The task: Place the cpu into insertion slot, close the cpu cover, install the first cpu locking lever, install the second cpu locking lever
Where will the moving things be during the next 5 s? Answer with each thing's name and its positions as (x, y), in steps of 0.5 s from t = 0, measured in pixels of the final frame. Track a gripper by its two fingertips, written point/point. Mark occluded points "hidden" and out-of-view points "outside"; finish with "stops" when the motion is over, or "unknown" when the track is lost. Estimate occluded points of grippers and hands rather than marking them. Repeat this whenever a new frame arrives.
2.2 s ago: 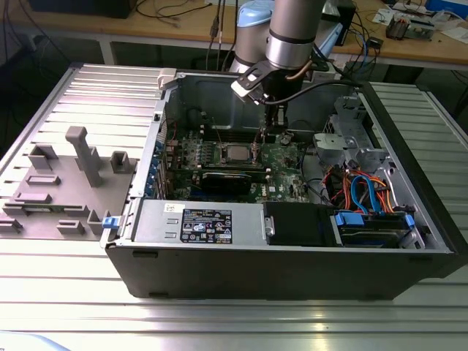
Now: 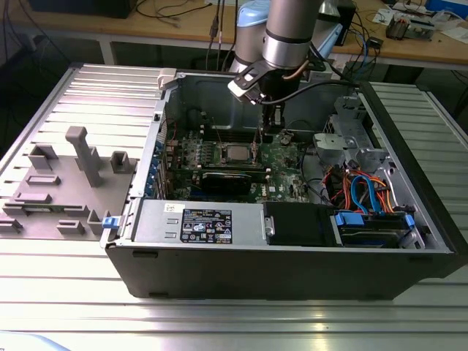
metal CPU socket cover: (255, 143) (255, 143) (254, 143) (254, 143) (245, 148) (238, 152) stops
gripper: (267, 141)/(267, 141) (266, 141)/(266, 141) (265, 141)/(265, 141) (265, 141)/(265, 141) (264, 141)/(264, 141) (263, 141)/(263, 141) (263, 141)/(263, 141) (254, 143)/(254, 143) (242, 145)/(242, 145) (231, 148)/(231, 148) (227, 152)/(227, 152)

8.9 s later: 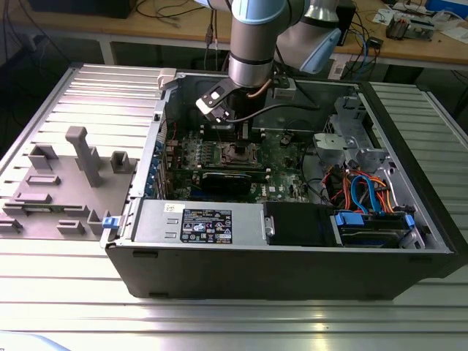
gripper: (239, 152)/(239, 152) (240, 151)/(240, 150) (240, 145)/(240, 145) (241, 141)/(241, 141) (241, 137)/(241, 137) stops

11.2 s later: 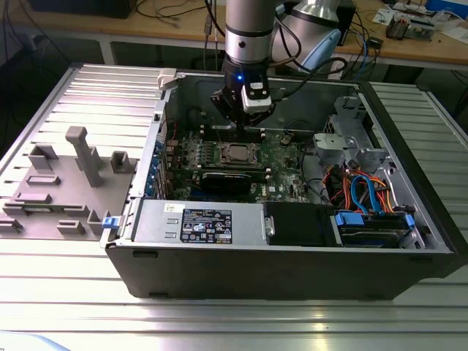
gripper: (240, 136)/(240, 136) (240, 136)/(240, 136) (240, 136)/(240, 136) (238, 136)/(237, 136) (233, 135)/(233, 135) (233, 135)/(233, 135) (232, 135)/(232, 135) (221, 135)/(220, 135) (217, 135)/(216, 135) stops

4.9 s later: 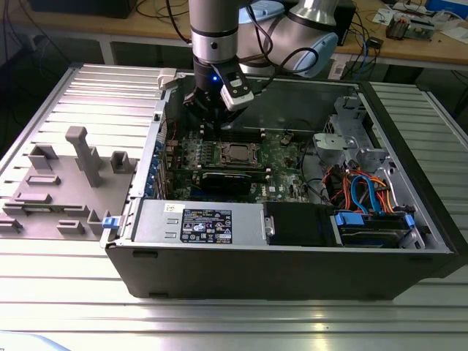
thin metal CPU locking lever: (216, 130) (216, 130) (217, 130) (217, 130) (218, 130) (219, 130) (226, 132) (233, 135) stops
gripper: (217, 135)/(216, 135) (214, 135)/(214, 135) (210, 133)/(210, 133) (208, 130)/(208, 130) (209, 126)/(208, 126) (212, 125)/(212, 125) (217, 125)/(217, 125) (220, 125)/(220, 125) stops

